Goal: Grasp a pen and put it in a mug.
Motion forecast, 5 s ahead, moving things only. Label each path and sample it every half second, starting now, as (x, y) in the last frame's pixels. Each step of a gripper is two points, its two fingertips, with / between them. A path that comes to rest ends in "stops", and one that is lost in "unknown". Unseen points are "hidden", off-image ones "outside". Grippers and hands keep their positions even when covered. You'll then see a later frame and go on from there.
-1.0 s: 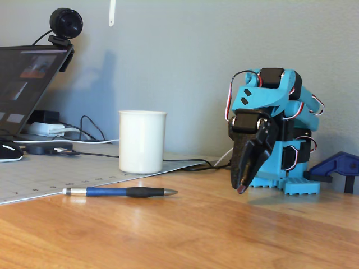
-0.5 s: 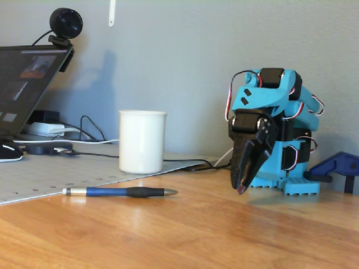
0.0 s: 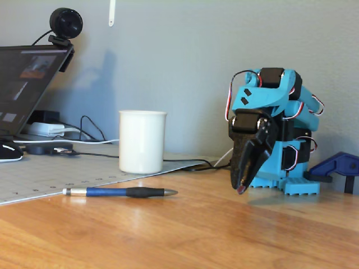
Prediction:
blue and black pen: (120, 192) (120, 192) (120, 192) (120, 192) (120, 192) (120, 193) (120, 194) (128, 181) (140, 160) (155, 129) (148, 94)
gripper: (238, 192)/(236, 190) (225, 173)/(221, 170) (187, 158)/(183, 156) (160, 173)/(150, 169) (151, 191)/(142, 186) (137, 196)/(130, 191) (135, 197)/(134, 195) (134, 192)/(132, 191) (152, 165)/(148, 162) (149, 125)/(147, 122) (143, 84)/(143, 82)

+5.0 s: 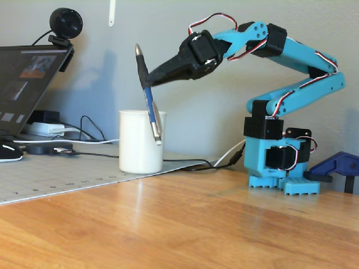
blue and black pen: (148, 94) (152, 57) (156, 55) (152, 95) (148, 131) stops
gripper: (143, 84)/(143, 82) (151, 43)/(151, 43) (159, 38)/(158, 39) (152, 76)/(151, 77) (150, 73)/(148, 72) (147, 71)/(146, 68) (206, 113)/(206, 111) (233, 153)/(233, 152) (239, 186)/(238, 185) (242, 191)/(241, 190) (242, 191)/(241, 190)

